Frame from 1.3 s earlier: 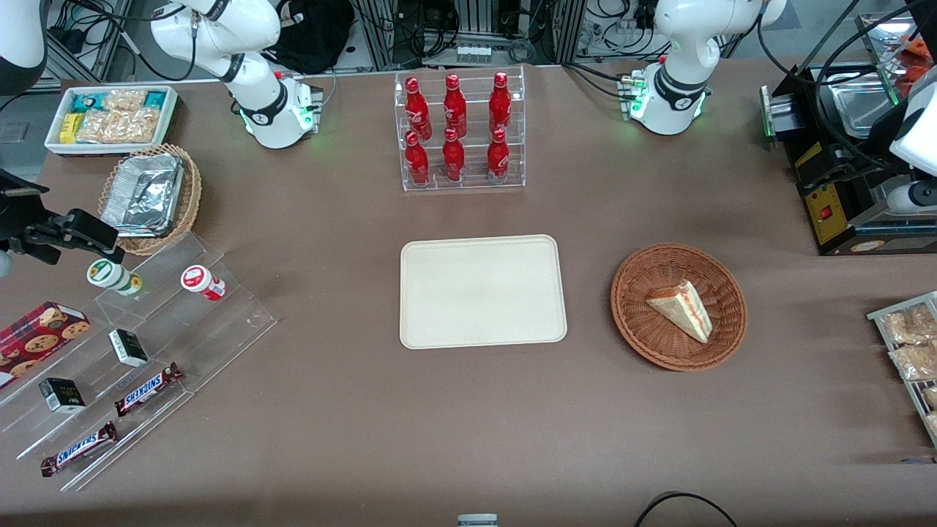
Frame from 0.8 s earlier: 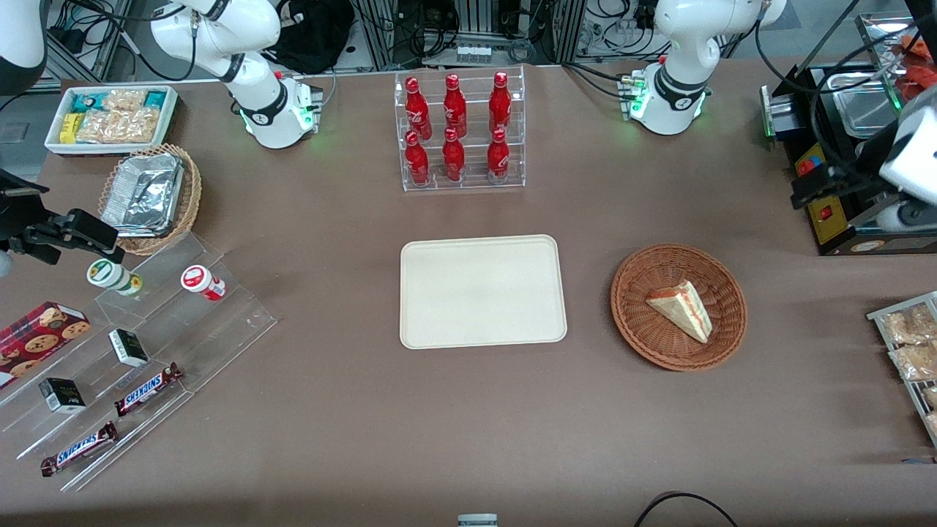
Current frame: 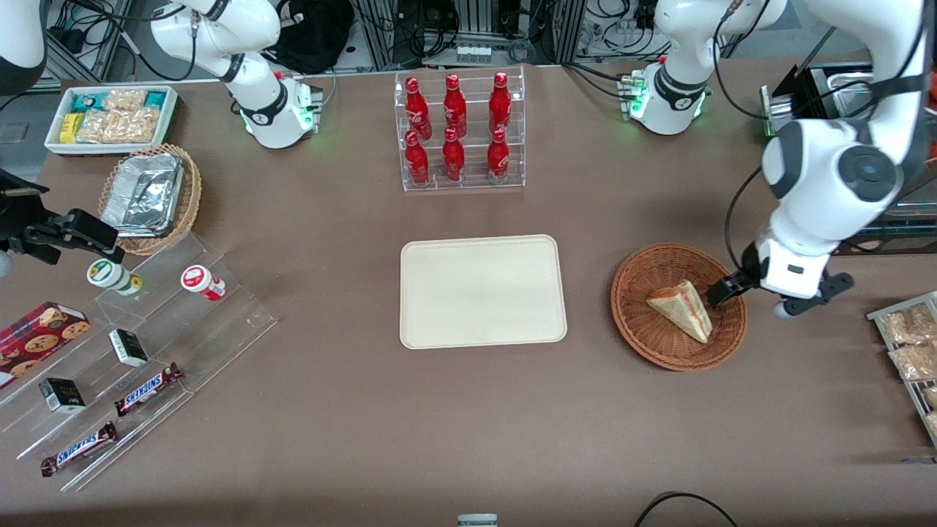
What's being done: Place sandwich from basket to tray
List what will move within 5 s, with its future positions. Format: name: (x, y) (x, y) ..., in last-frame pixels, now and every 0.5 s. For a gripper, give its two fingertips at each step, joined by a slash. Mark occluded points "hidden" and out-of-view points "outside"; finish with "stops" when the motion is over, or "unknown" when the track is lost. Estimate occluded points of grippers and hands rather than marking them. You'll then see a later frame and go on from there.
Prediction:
triangular sandwich: (681, 310) (681, 310) (681, 310) (681, 310) (688, 298) (681, 279) (594, 272) (521, 272) (485, 279) stops
gripper: (714, 304)/(751, 284) (689, 303)/(709, 272) (680, 304)/(699, 273) (674, 313)/(691, 284) (682, 306)/(687, 297) (680, 265)/(686, 258) (573, 245)/(580, 242) (508, 247)/(514, 246) (481, 266)/(487, 265) (477, 267)/(485, 266) (458, 272)/(491, 267)

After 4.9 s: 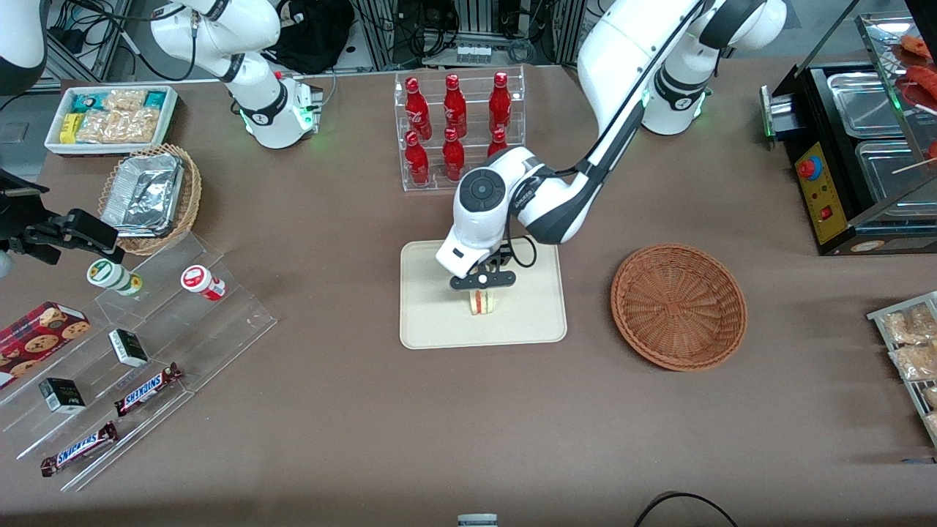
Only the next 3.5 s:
gripper: (463, 271)/(489, 269) (491, 247)/(536, 234) (629, 221)/(678, 197) (752, 170)/(812, 156) (795, 163)/(858, 156) (797, 188)/(862, 185) (811, 173)/(877, 167) (822, 168)/(888, 161)

